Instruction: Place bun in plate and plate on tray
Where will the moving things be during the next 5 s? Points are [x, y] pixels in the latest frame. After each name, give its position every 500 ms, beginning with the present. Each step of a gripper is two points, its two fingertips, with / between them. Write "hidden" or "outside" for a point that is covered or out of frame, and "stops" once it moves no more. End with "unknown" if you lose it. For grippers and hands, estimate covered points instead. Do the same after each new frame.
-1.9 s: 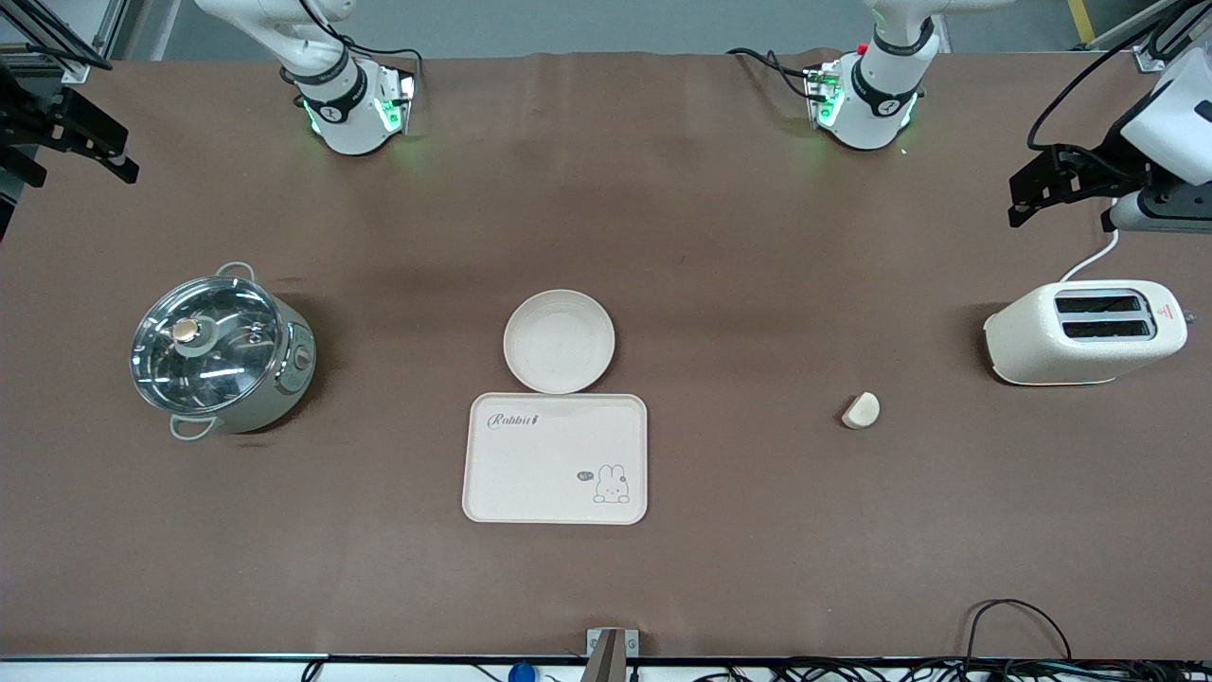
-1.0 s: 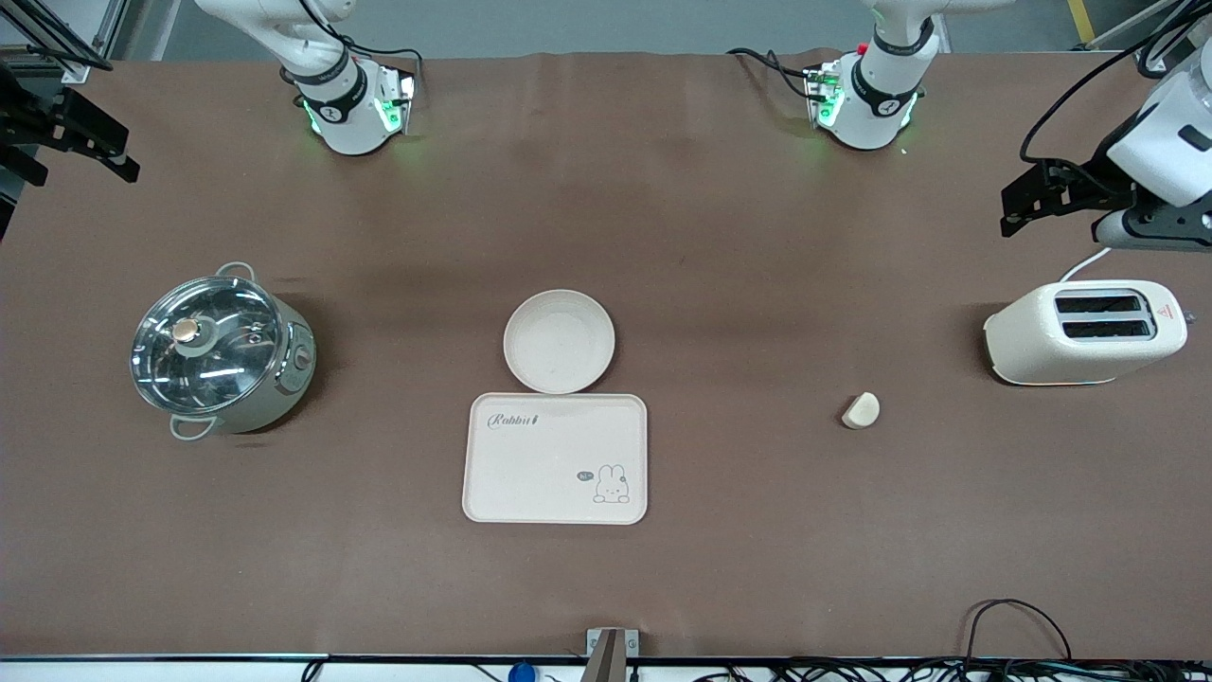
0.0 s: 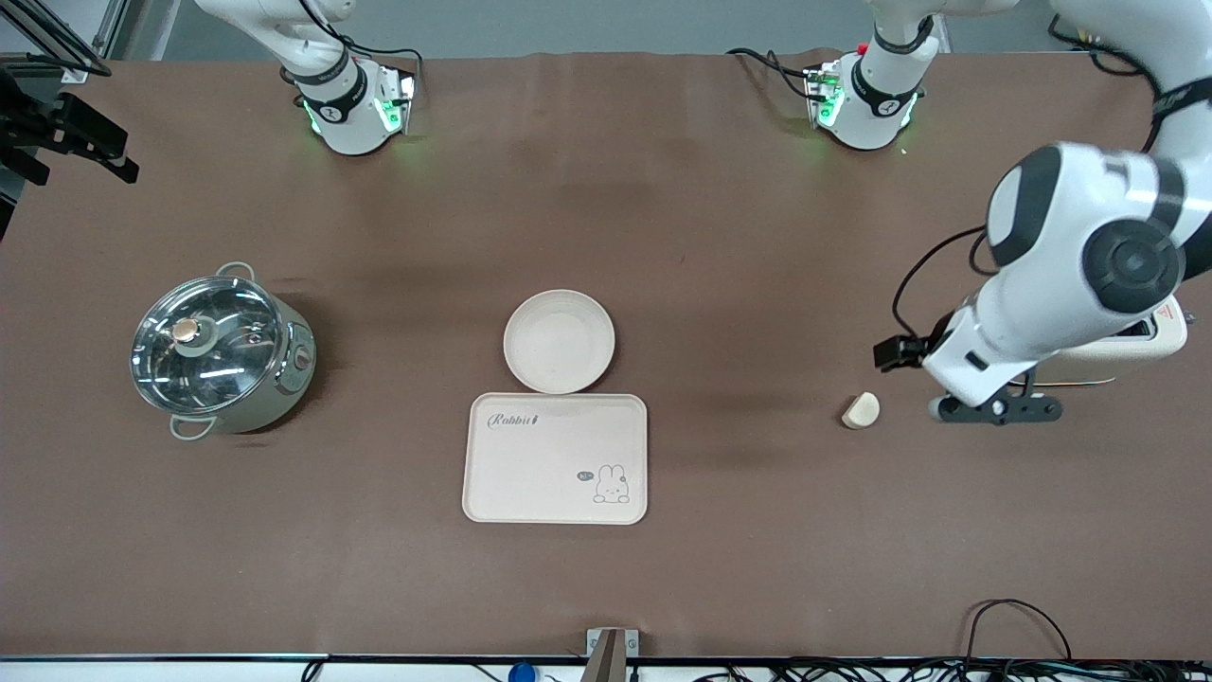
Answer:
small white bun: [862, 411] [862, 411] hidden hidden hidden hidden hidden hidden [557, 364] stops
robot's left gripper: [885, 368]/[951, 367] [859, 412]/[909, 411] [847, 414]/[886, 414] [848, 415]/[870, 415] [818, 413]/[823, 412] [705, 371]/[711, 370] [602, 337]/[606, 336] [557, 339]/[581, 332] [555, 348]/[605, 332] [644, 368]/[702, 347] [871, 352]/[947, 328]
robot's right gripper: [50, 178]/[133, 176] [95, 216]/[172, 210] [235, 277]/[297, 279] [319, 299]/[375, 303] [385, 314]/[437, 319] [417, 296]/[468, 297] [420, 307]/[469, 308] [424, 308]/[472, 309] [467, 313]/[513, 312] [490, 323]/[519, 323] [498, 333]/[520, 334]

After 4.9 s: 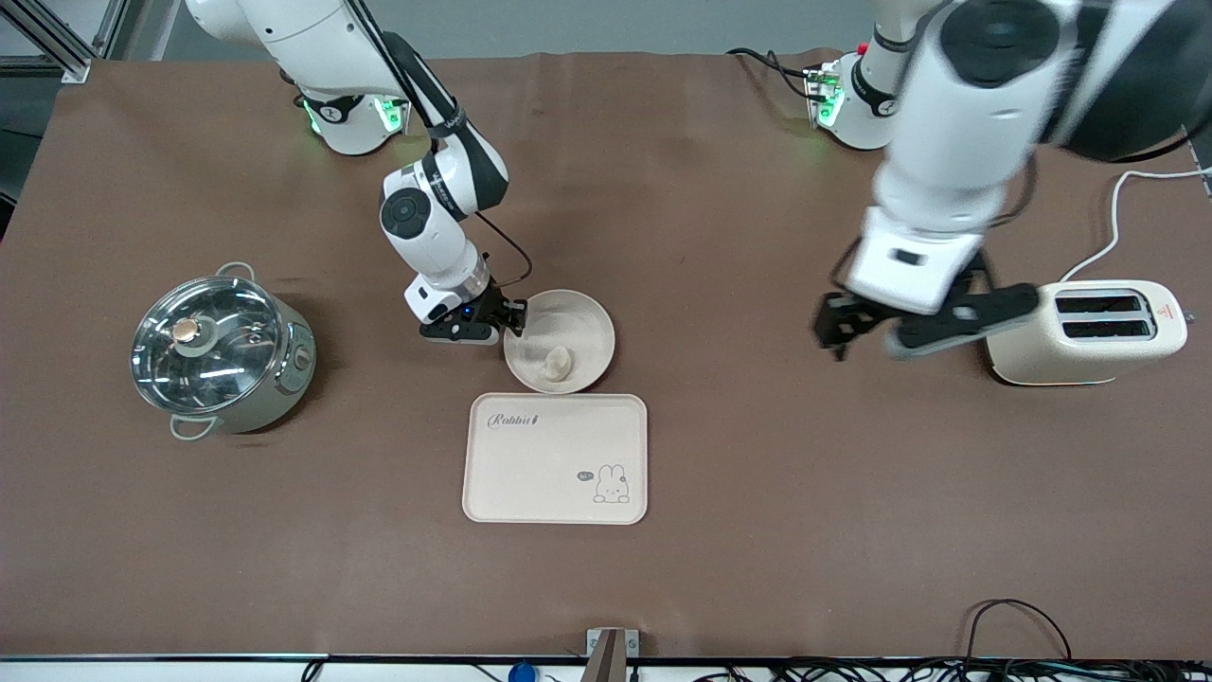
small white bun: [557, 364] [561, 364] [568, 361] [588, 356] [576, 415] [549, 483] [530, 498] [539, 488] stops
round white plate: [559, 341] [563, 341] [571, 339] [593, 334] [585, 391] [561, 457] [539, 472] [548, 460] stops
robot's left gripper: [839, 353]/[914, 331] [965, 301]/[1049, 286] [1010, 225]/[1097, 222] [1015, 200]/[1104, 200] stops
robot's right gripper: [496, 332]/[519, 332] [508, 337]/[516, 337] [512, 336]/[514, 337] [544, 316]/[546, 316] [522, 365]/[524, 365] [517, 444]/[519, 445] [481, 462]/[483, 463] [501, 441]/[505, 442] [472, 424]/[504, 432] [349, 408]/[398, 418] [141, 320]/[213, 326]

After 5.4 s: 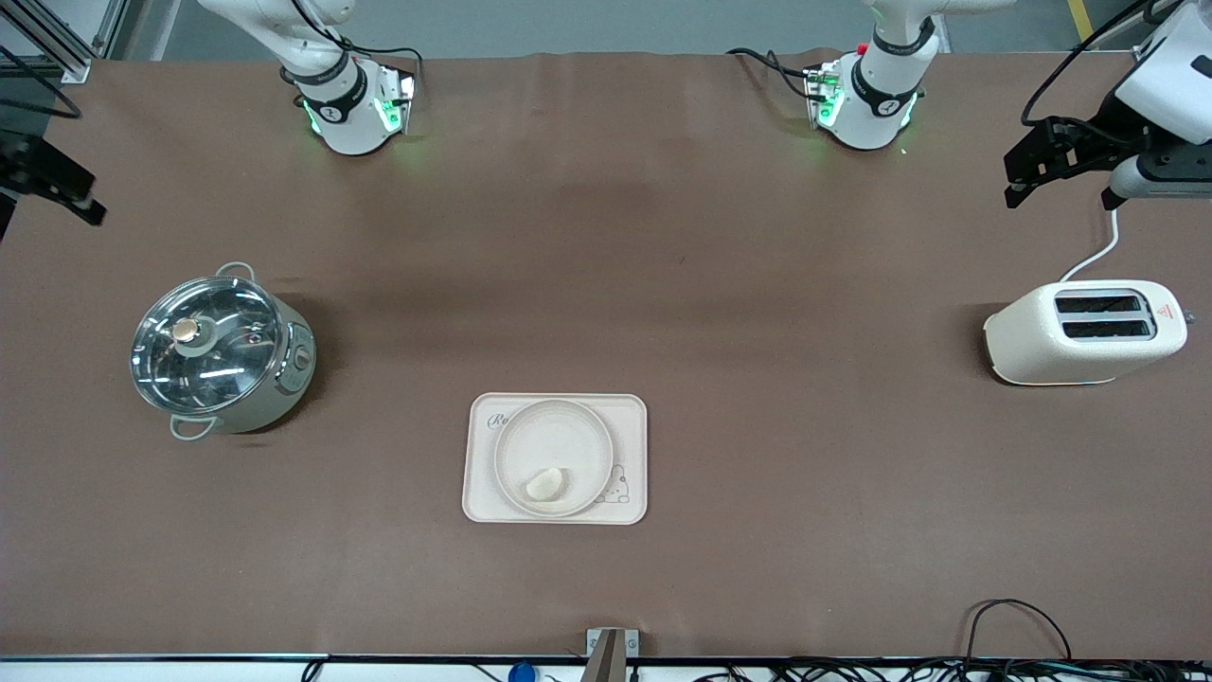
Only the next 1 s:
robot's right gripper: [16, 217]/[102, 221] outside/[52, 202] outside/[63, 198]

